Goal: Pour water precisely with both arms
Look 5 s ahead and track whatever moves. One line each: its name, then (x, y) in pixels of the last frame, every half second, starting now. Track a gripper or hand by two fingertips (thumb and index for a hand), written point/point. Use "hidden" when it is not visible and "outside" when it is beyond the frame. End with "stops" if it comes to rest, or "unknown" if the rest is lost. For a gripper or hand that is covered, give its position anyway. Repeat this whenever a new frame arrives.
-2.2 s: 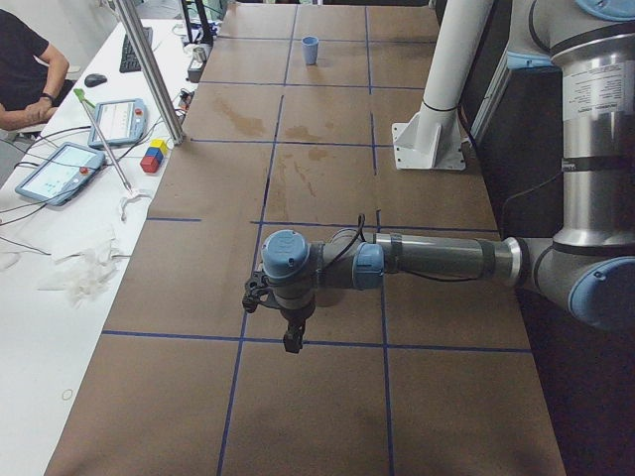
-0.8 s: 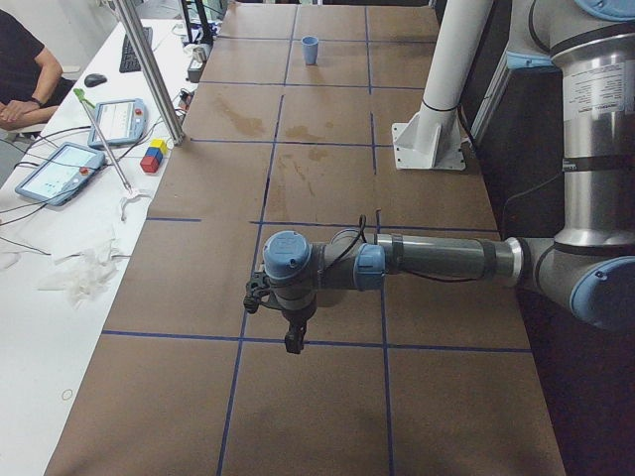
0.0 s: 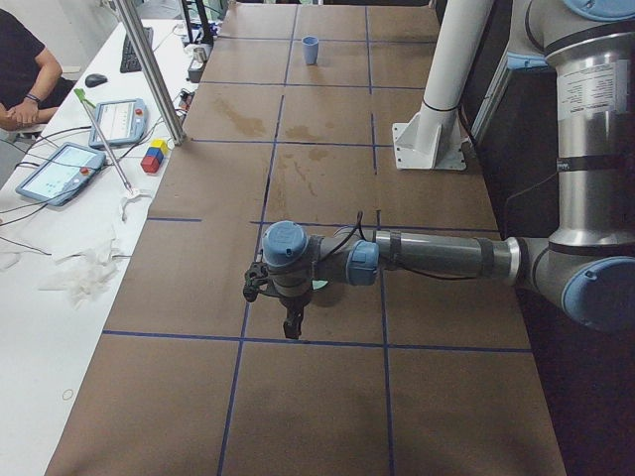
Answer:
pale green bowl: (314, 276) hidden hidden hidden hidden hidden hidden (314, 164) hidden (313, 140) (313, 140)
hand on the left: (24, 114)/(33, 120) (30, 113)/(40, 116) (37, 111)/(47, 113) (43, 110)/(54, 109) stops
hand on the right: (11, 110)/(9, 120) (12, 109)/(10, 118) (13, 107)/(10, 117) (14, 106)/(11, 115) (15, 107)/(12, 115) (17, 107)/(14, 116) (16, 108)/(13, 118) (16, 109)/(13, 120) (16, 108)/(13, 119) (13, 98)/(10, 109) (9, 78)/(6, 89)
robot's left gripper: (297, 332)/(304, 298) (303, 307)/(305, 277) (311, 308)/(311, 280) (314, 307)/(315, 283) (312, 289)/(312, 288) (305, 254)/(305, 253) (304, 208)/(304, 208) (311, 174)/(311, 173) (315, 157)/(315, 156) (316, 149)/(316, 148) (315, 150)/(315, 149)

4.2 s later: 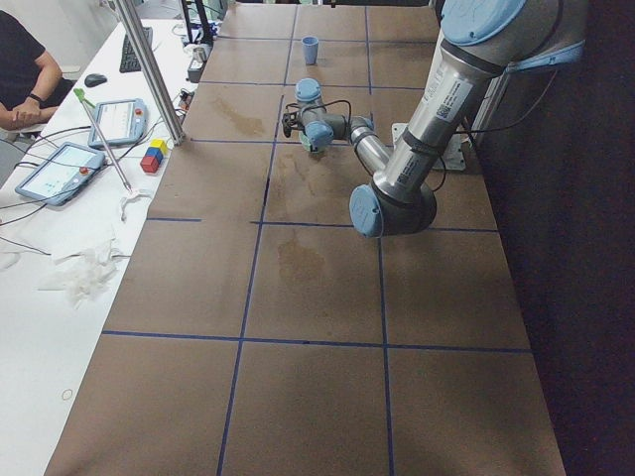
hand on the right: (16, 108)/(13, 119) (11, 89)/(8, 99) (6, 69)/(3, 79) (3, 51)/(0, 61) (3, 36)/(0, 44) (2, 20)/(0, 27) outside outside outside outside outside
robot's left gripper: (316, 151)/(316, 151) (315, 149)/(315, 149) (315, 150)/(315, 149) (316, 152)/(316, 146) (311, 152)/(311, 132) (305, 162)/(304, 140) (299, 180)/(296, 157) (297, 211)/(298, 187) (296, 220)/(297, 196) stops
robot's right gripper: (334, 9)/(330, 2) (334, 9)/(330, 2) (334, 8)/(330, 2) (334, 8)/(329, 2) (332, 11)/(326, 5) (332, 22)/(327, 17) (332, 41)/(329, 33) (332, 52)/(330, 42) (335, 58)/(334, 47) (331, 50)/(331, 40) (329, 50)/(329, 41)

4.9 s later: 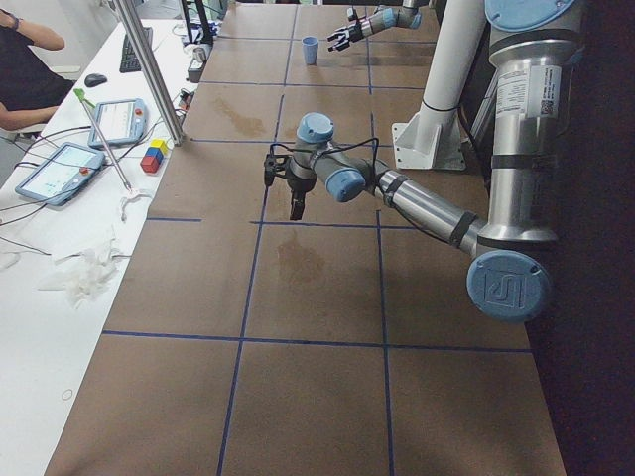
blue cup: (310, 51) (310, 51) (310, 51) (310, 51) (310, 51) (310, 51) (310, 51) (307, 52) (302, 54) (301, 63) (305, 78)
robot's right gripper: (330, 50)/(329, 41) (324, 50)/(324, 41) (319, 52)/(319, 42) (315, 53)/(316, 42) (312, 53)/(313, 43) (311, 54)/(311, 43) (309, 56)/(310, 45) (304, 57)/(305, 48) (300, 57)/(298, 46) (300, 72)/(297, 61) (303, 92)/(298, 79)

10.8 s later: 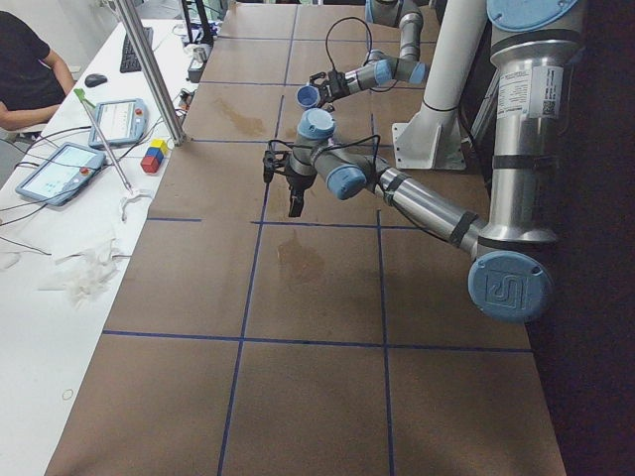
blue cup: (309, 97) (307, 87) (306, 77) (309, 65) (313, 54) (316, 43) (318, 44) (319, 47) stops
robot's right gripper: (308, 112)/(302, 93) (305, 104)/(302, 90) (304, 86)/(303, 75) (309, 60)/(309, 50) (313, 47)/(314, 38) (315, 47)/(316, 38) (316, 49)/(317, 40) (317, 52)/(318, 43) (318, 53)/(319, 44) (319, 53)/(319, 42) (319, 46)/(319, 35)

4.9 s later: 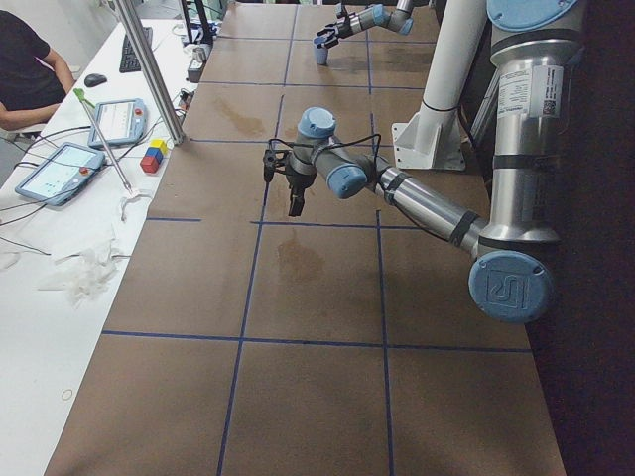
robot's left gripper: (292, 215)/(292, 191) (292, 212)/(291, 188) (299, 182)/(297, 159) (315, 164)/(311, 144) (314, 156)/(309, 138) (319, 154)/(316, 141) (318, 154)/(315, 142) (318, 155)/(315, 145) (320, 153)/(319, 149) (317, 150)/(317, 149) (314, 153)/(314, 152)
robot's right gripper: (318, 48)/(319, 36) (319, 41)/(318, 29) (311, 33)/(310, 22) (296, 18)/(295, 7) (298, 8)/outside (309, 0)/outside (318, 1)/outside outside outside stops

